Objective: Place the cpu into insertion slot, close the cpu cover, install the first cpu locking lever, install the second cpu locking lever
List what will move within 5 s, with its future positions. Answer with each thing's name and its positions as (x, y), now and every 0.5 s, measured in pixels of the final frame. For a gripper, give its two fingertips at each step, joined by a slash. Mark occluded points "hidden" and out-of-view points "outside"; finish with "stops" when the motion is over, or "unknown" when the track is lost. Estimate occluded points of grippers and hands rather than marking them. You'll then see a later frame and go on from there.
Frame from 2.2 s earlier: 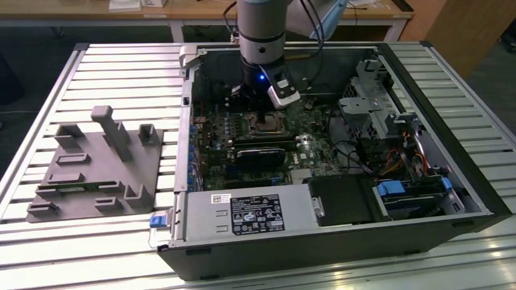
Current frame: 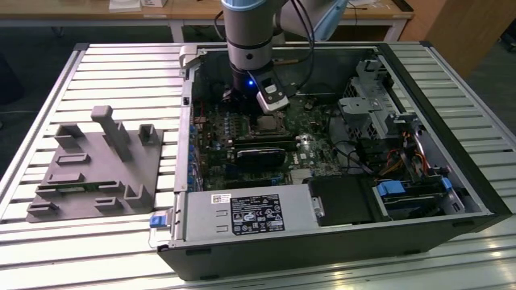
gripper: (256, 128)/(255, 128) (256, 128)/(255, 128) (256, 127)/(255, 127) (256, 125)/(255, 125) (256, 125)/(256, 125) (261, 124)/(260, 124) (266, 124)/(266, 124) (268, 124)/(268, 124) (268, 122)/(268, 122) stops

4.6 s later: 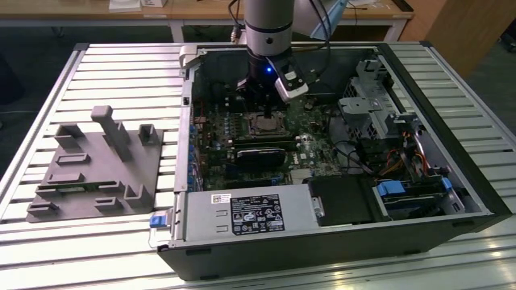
gripper: (269, 119)/(268, 119) (269, 119)/(268, 119) (269, 119)/(268, 119) (269, 119)/(269, 119) (269, 116)/(269, 116) (269, 113)/(269, 113) (270, 112)/(269, 112) (270, 112)/(269, 112) (267, 112)/(267, 112) (261, 112)/(261, 112) (255, 112)/(255, 112)

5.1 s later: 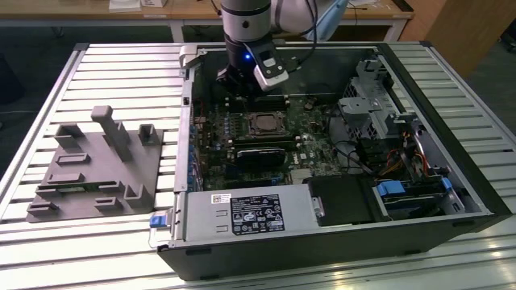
gripper: (254, 112)/(254, 112) (248, 113)/(248, 113) (243, 113)/(243, 113) (241, 111)/(241, 111) (239, 108)/(239, 108) (237, 105)/(237, 105) (236, 103)/(236, 103) (236, 102)/(235, 102) (236, 102)/(236, 102) (239, 102)/(239, 102) (245, 101)/(244, 101)

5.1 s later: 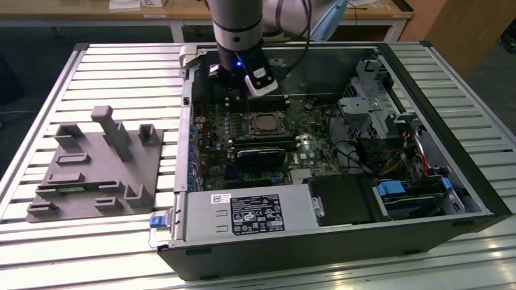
metal cpu locking lever: (248, 102) (258, 105) (263, 106) stops
gripper: (246, 101)/(246, 101) (254, 101)/(254, 101) (261, 100)/(261, 100) (263, 100)/(262, 100) (263, 100)/(263, 100) (264, 102)/(264, 102) (265, 104)/(265, 104) stops

